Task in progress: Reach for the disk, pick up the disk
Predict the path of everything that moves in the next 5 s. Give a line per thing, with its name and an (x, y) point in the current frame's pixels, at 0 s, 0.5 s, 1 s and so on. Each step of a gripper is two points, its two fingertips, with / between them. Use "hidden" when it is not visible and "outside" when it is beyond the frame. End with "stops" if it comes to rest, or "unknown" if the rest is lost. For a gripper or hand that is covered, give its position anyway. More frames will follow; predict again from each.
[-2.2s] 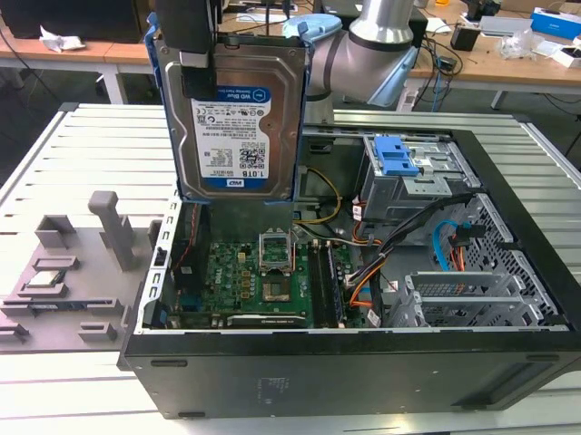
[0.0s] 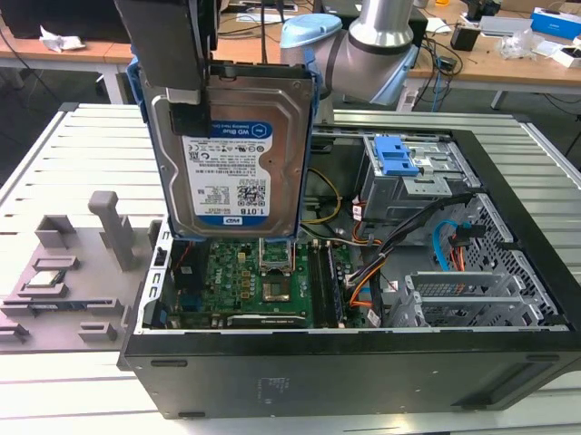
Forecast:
hard disk in blue caddy: (229, 152) (228, 159) (227, 166) (236, 172) (259, 174) (284, 175) (300, 175) (329, 175) (358, 175) (385, 175) (407, 175)
black robot gripper: (191, 135)/(193, 122) (189, 142)/(192, 129) (187, 150)/(190, 137) (196, 157)/(199, 143) (221, 160)/(223, 146) (249, 161)/(250, 147) (268, 161)/(268, 148) (301, 162)/(300, 148) (333, 162)/(330, 149) (363, 162)/(359, 149) (387, 163)/(383, 149)

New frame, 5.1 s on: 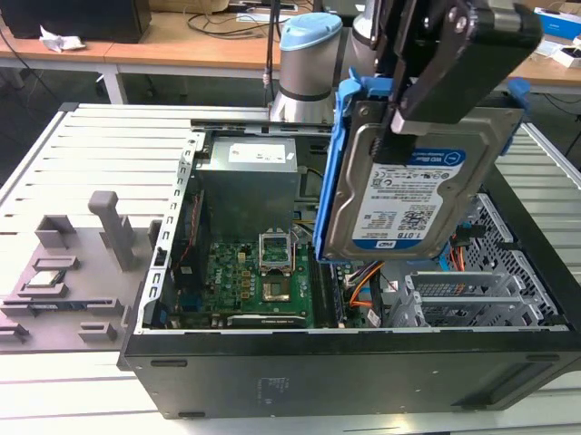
hard disk in blue caddy: (411, 175) (427, 175) (444, 176) (464, 176) (483, 176) (502, 177) (521, 177) (528, 180) (536, 183) (543, 186) (546, 189)
black robot gripper: (392, 163)/(388, 150) (410, 163)/(405, 150) (429, 163)/(424, 150) (452, 164)/(446, 150) (474, 164)/(467, 151) (497, 165)/(489, 151) (519, 165)/(511, 151) (527, 168)/(519, 155) (535, 171)/(527, 158) (543, 175)/(535, 161) (547, 179)/(538, 165)

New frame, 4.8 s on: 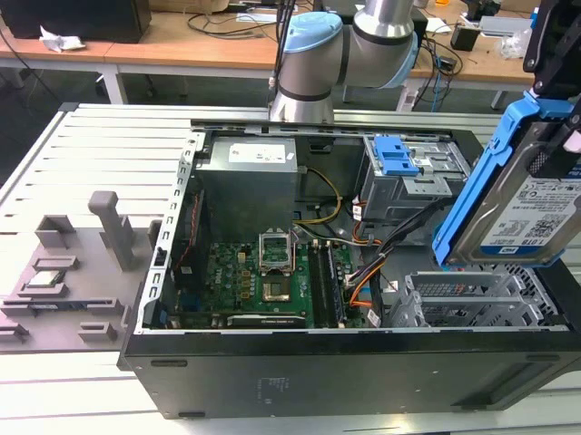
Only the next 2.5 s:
hard disk in blue caddy: (547, 188) (545, 192) (542, 197) (536, 204) (526, 212) (514, 222)
black robot gripper: (548, 177)/(539, 163) (546, 182)/(536, 169) (543, 188)/(534, 174) (537, 195)/(527, 182) (527, 204)/(518, 191) (515, 216)/(507, 203)

